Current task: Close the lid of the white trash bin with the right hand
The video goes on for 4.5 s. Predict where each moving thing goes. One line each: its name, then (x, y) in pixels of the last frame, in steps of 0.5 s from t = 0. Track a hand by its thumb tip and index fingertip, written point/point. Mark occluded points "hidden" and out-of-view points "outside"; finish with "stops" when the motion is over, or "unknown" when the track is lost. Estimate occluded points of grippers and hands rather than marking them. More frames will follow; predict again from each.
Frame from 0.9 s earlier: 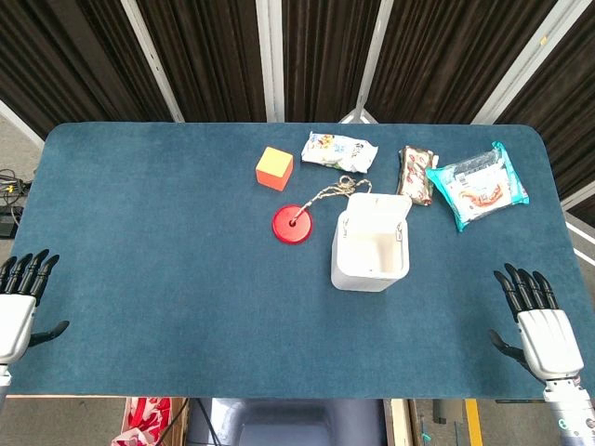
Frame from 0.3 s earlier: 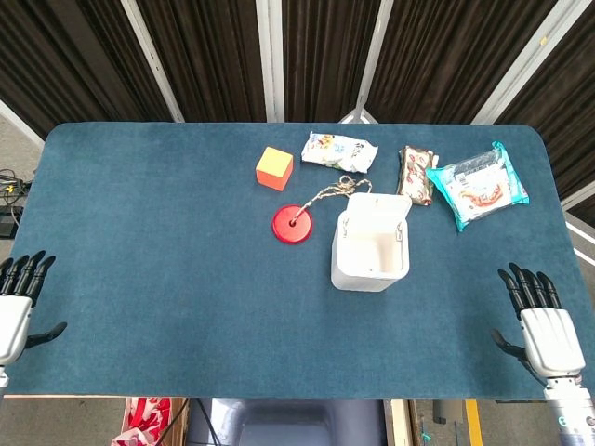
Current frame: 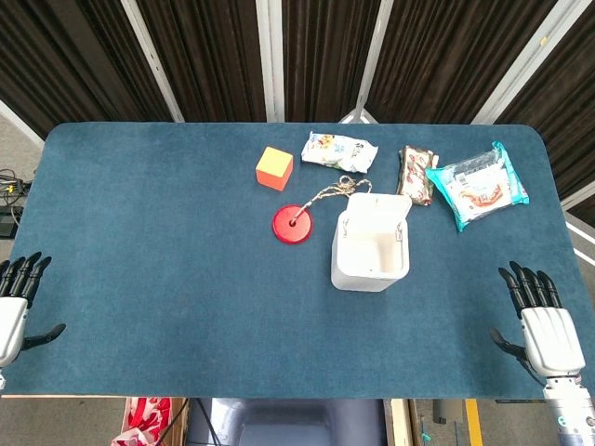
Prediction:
white trash bin lid: (377, 212) (377, 212) (377, 212) (377, 212) (375, 217) (374, 228) (373, 242) stops
right robot hand: (493, 329)/(499, 269) (493, 267)/(503, 212) (469, 215)/(463, 167) (430, 210)/(417, 178) (415, 231)/(399, 202) (404, 254)/(386, 230) (404, 278)/(386, 255) (401, 282)/(382, 258) (412, 260)/(395, 227) (471, 291)/(471, 236)

